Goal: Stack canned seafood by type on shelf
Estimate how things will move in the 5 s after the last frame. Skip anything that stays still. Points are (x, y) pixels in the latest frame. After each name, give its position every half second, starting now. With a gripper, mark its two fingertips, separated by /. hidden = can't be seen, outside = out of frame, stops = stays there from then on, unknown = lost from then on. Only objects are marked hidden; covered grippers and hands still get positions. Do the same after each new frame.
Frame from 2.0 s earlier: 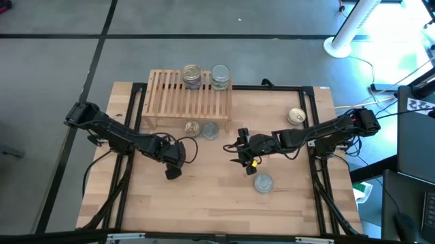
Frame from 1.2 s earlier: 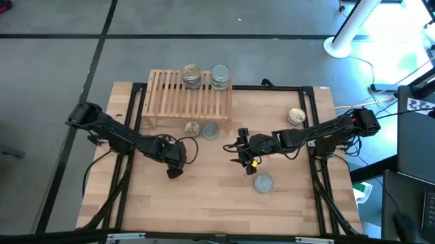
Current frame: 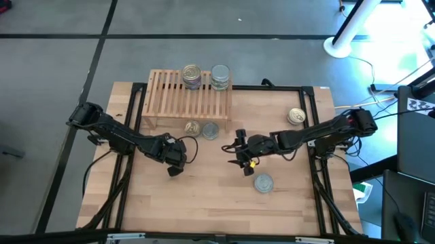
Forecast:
robot's left gripper: (177, 153)/(178, 156) (176, 153)/(177, 155) (176, 153)/(176, 154) (177, 154)/(177, 154) (189, 159)/(189, 159) (195, 160)/(195, 160) (196, 160)/(196, 160) (196, 160)/(196, 160) (198, 160)/(198, 160) (200, 161)/(200, 161) (201, 161)/(201, 162)
robot's right gripper: (228, 161)/(226, 150) (212, 167)/(210, 156) (209, 169)/(207, 158) (209, 169)/(207, 158) (209, 169)/(206, 158) (208, 168)/(205, 158) (201, 162)/(198, 154) stops

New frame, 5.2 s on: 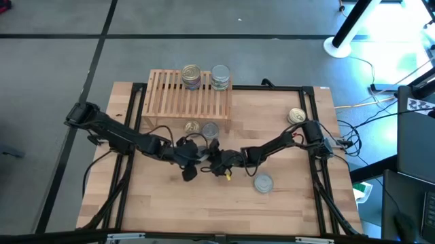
silver can: (202, 154) (202, 145) (213, 113) (217, 102) stops
robot's left gripper: (200, 159)/(201, 163) (193, 149)/(194, 152) (203, 136)/(203, 137) (216, 119)/(217, 119) (219, 113)/(219, 114) (219, 111)/(219, 112) (219, 112)/(219, 112) (217, 108)/(217, 109) (216, 108)/(216, 108) (217, 112)/(217, 112) (218, 136)/(218, 137)
robot's right gripper: (203, 156)/(201, 152) (204, 151)/(203, 146) (214, 117)/(215, 112) (218, 104)/(219, 99) (219, 107)/(219, 102) (220, 108)/(219, 102) (219, 110)/(218, 104) (219, 112)/(218, 103) (220, 112)/(218, 102) (229, 110)/(231, 100) (242, 121)/(246, 111)

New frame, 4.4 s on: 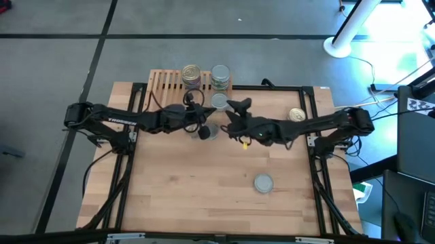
silver can: (211, 131) (211, 131) (211, 131) (211, 131) (211, 131) (211, 131) (211, 131) (211, 132) (211, 134) (212, 138) (213, 142)
robot's left gripper: (216, 110)/(216, 110) (219, 132)/(219, 132) (219, 148)/(219, 148) (219, 146)/(220, 152) (216, 139)/(217, 145) (213, 136)/(214, 142) (212, 137)/(213, 142) (212, 140)/(212, 141) (213, 142)/(213, 142) (215, 148)/(215, 148) (216, 150)/(216, 150)
robot's right gripper: (226, 111)/(227, 101) (240, 117)/(244, 107) (243, 149)/(243, 136) (249, 150)/(249, 138) (237, 149)/(238, 137) (229, 154)/(229, 142) (228, 154)/(228, 143) (228, 154)/(228, 143) (228, 155)/(227, 143) (221, 154)/(220, 143) (223, 154)/(221, 145)

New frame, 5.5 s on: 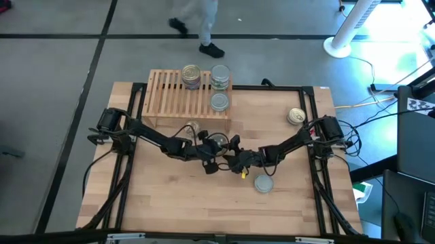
silver can: (219, 144) (220, 146) (221, 148) (222, 149) (222, 143) (222, 123) (222, 110) (221, 106) (221, 104) stops
robot's left gripper: (222, 150)/(222, 150) (223, 151)/(223, 151) (225, 153)/(225, 153) (225, 151)/(226, 155) (221, 143)/(221, 149) (217, 133)/(217, 141) (221, 122)/(222, 128) (226, 118)/(228, 124) (225, 114)/(227, 120) (223, 108)/(226, 114) (223, 109)/(226, 115)
robot's right gripper: (222, 156)/(221, 146) (224, 153)/(222, 144) (224, 152)/(222, 144) (223, 152)/(222, 148) (222, 148)/(222, 143) (222, 125)/(223, 121) (222, 112)/(223, 108) (222, 109)/(223, 105) stops

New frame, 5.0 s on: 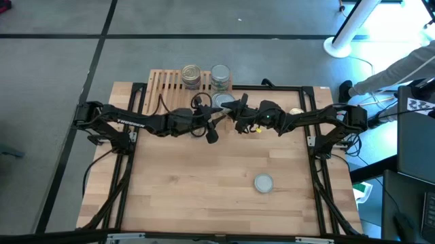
robot's left gripper: (223, 109)/(226, 115) (225, 107)/(227, 113) (222, 106)/(225, 112) (217, 103)/(221, 109) (217, 102)/(220, 107) (216, 102)/(219, 107) (215, 101)/(218, 106) (215, 104)/(219, 110) (214, 127)/(216, 133) (198, 137)/(199, 143) (191, 137)/(193, 143)
robot's right gripper: (221, 109)/(221, 105) (218, 109)/(219, 105) (216, 107)/(216, 102) (216, 109)/(215, 104) (216, 108)/(215, 103) (216, 109)/(215, 103) (216, 111)/(215, 102) (219, 109)/(220, 100) (232, 116)/(235, 106) (231, 147)/(229, 137) (227, 155)/(223, 146)

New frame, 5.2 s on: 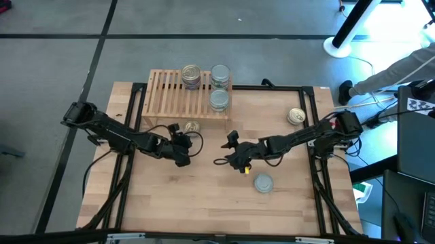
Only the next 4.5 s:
gold-lidded can: (192, 129) (192, 129) (192, 129) (192, 129) (192, 129) (193, 130) (194, 136) (194, 145) stops
robot's left gripper: (191, 138)/(192, 143) (191, 134)/(193, 139) (195, 135)/(196, 141) (194, 134)/(195, 139) (193, 134)/(195, 139) (194, 138)/(195, 138) (197, 143)/(197, 143) (198, 154)/(198, 154) (197, 156)/(197, 158) (196, 156)/(196, 159)
robot's right gripper: (225, 156)/(221, 147) (219, 157)/(216, 148) (218, 157)/(215, 148) (217, 157)/(214, 147) (217, 157)/(214, 148) (217, 157)/(214, 148) (212, 157)/(210, 148) (212, 159)/(209, 150) stops

